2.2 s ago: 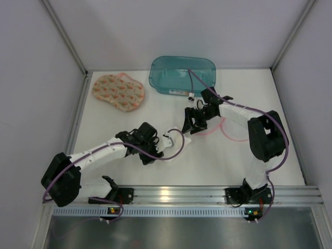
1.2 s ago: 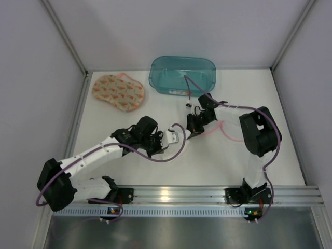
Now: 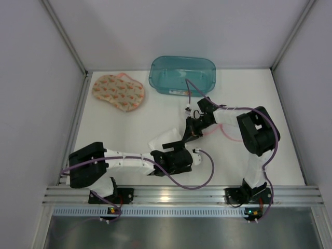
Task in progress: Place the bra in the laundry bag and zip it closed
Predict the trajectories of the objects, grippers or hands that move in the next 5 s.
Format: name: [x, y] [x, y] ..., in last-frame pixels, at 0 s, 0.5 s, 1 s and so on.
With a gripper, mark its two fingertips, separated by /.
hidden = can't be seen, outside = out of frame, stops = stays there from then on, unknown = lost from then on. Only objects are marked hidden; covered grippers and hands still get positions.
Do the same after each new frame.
white bra: [167, 141] [166, 141] [164, 145] [161, 146] [161, 140] [162, 134] [167, 127] [175, 124] [177, 133] [175, 140] [176, 140]
white mesh laundry bag with pink trim: [218, 122] [218, 122] [218, 122] [218, 122] [218, 122] [217, 122] [211, 121] [203, 122] [201, 130] [199, 133] [196, 134]
robot's left gripper: [171, 146]/[176, 163] [170, 146]/[172, 152] [168, 151]/[168, 151] [170, 138]/[170, 138] [167, 138]/[168, 138] [166, 133]/[167, 133] [166, 121]/[166, 121] [173, 120]/[173, 120] [180, 128]/[180, 128] [175, 131]/[175, 131] [180, 129]/[180, 129]
robot's right gripper: [182, 143]/[182, 143] [181, 147]/[181, 147] [180, 120]/[185, 122] [221, 109]/[230, 111] [253, 131]/[263, 137] [245, 128]/[250, 134] [241, 124]/[242, 124] [226, 120]/[226, 120] [226, 126]/[227, 126] [226, 126]/[226, 126] [216, 131]/[216, 131]

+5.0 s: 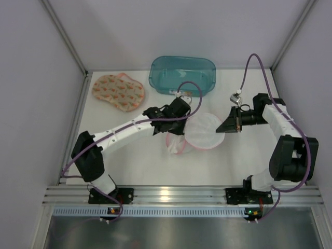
white bra: [176, 140] [171, 135] [169, 132] [172, 135] [175, 134] [179, 132] [180, 130] [180, 134] [182, 138] [183, 134] [182, 127]
robot's left gripper: [181, 130]/[181, 130] [174, 129]/[174, 129] [170, 121]/[176, 121] [159, 121]/[166, 122] [164, 137]/[171, 136] [183, 132]/[183, 132] [189, 138]/[189, 138] [168, 118]/[168, 118] [189, 138]/[189, 138] [185, 124]/[198, 127] [192, 124]/[200, 138]
robot's right gripper: [216, 131]/[216, 131] [219, 131]/[219, 131] [219, 131]/[219, 131] [219, 131]/[219, 132] [219, 132]/[219, 133] [218, 133]/[218, 133] [220, 129]/[220, 129] [207, 124]/[207, 124] [220, 140]/[220, 140] [228, 134]/[228, 134] [223, 132]/[223, 132]

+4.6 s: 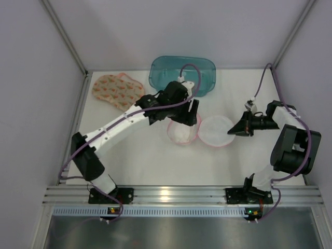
white bra: [182, 132] [183, 125] [180, 127] [172, 131] [165, 134] [163, 132] hidden hidden hidden hidden hidden
white mesh laundry bag with pink trim: [201, 131] [199, 130] [195, 128] [182, 127] [171, 125] [169, 122] [170, 127] [172, 132] [173, 137] [174, 139] [174, 143]
robot's left gripper: [183, 117]/[196, 122] [202, 134]/[208, 150] [212, 139]/[215, 149] [202, 134]/[202, 134] [179, 121]/[179, 121] [172, 111]/[172, 111] [170, 116]/[170, 116] [160, 117]/[164, 116] [146, 119]/[155, 126] [172, 139]/[172, 151] [186, 156]/[182, 162]
robot's right gripper: [228, 133]/[228, 133] [221, 132]/[221, 132] [217, 132]/[217, 132] [216, 116]/[223, 126] [219, 104]/[225, 110] [197, 112]/[200, 115] [183, 113]/[183, 118] [183, 115]/[183, 115] [184, 126]/[184, 126] [185, 133]/[185, 133] [184, 134]/[184, 134]

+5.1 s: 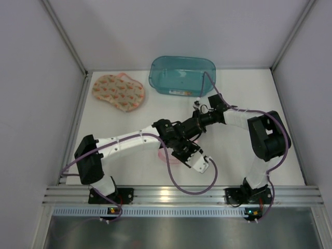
white mesh laundry bag with pink trim: [174, 147] [173, 149] [172, 150] [171, 151] [170, 152] [169, 152] [168, 151] [166, 149] [167, 147] [168, 146] [166, 151]
robot's left gripper: [190, 154]/[186, 160] [194, 155]/[189, 160] [194, 155]/[189, 160] [194, 156]/[189, 160] [189, 160]/[185, 164] [185, 161]/[185, 161] [180, 163]/[180, 163] [177, 165]/[177, 165] [181, 157]/[181, 157] [186, 154]/[186, 154] [183, 156]/[183, 156]
robot's right gripper: [183, 134]/[183, 134] [182, 136]/[182, 136] [182, 136]/[182, 137] [182, 138]/[182, 138] [181, 139]/[181, 139] [181, 138]/[181, 138] [180, 133]/[180, 133] [179, 129]/[186, 131] [187, 137]/[195, 141] [181, 138]/[188, 143] [180, 140]/[180, 140]

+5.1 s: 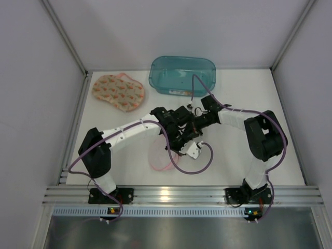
white mesh laundry bag with pink trim: [165, 152] [163, 149] [164, 148] [164, 148] [163, 147] [163, 147] [163, 147] [164, 147] [163, 143] [162, 141] [164, 146]
robot's right gripper: [180, 139]/[180, 139] [182, 133]/[185, 136] [174, 129]/[178, 133] [171, 136]/[171, 136] [173, 126]/[173, 127] [175, 129]/[181, 133] [179, 133]/[185, 137] [173, 144]/[177, 147] [175, 143]/[175, 143] [173, 130]/[174, 131] [179, 130]/[183, 133]

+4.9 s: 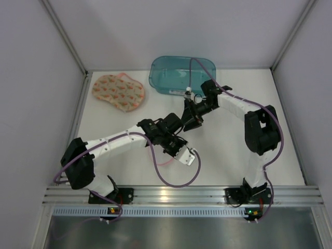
white mesh laundry bag with pink trim: [164, 146] [164, 146] [162, 139] [164, 133] [167, 133] [164, 130] [162, 127] [160, 125] [162, 126] stops
robot's left gripper: [183, 155]/[183, 155] [184, 152]/[184, 152] [182, 158]/[182, 158] [184, 158]/[184, 159] [158, 123]/[162, 127] [150, 133]/[154, 133] [144, 134]/[149, 133] [145, 130]/[149, 128] [148, 124]/[151, 121] [145, 137]/[148, 130] [153, 131]/[154, 125]
robot's right gripper: [178, 127]/[183, 131] [175, 142]/[175, 142] [176, 131]/[176, 131] [172, 123]/[176, 127] [185, 116]/[192, 121] [173, 130]/[179, 133] [173, 134]/[173, 134] [171, 120]/[171, 120] [171, 123]/[171, 123] [171, 119]/[171, 120] [166, 124]/[166, 125]

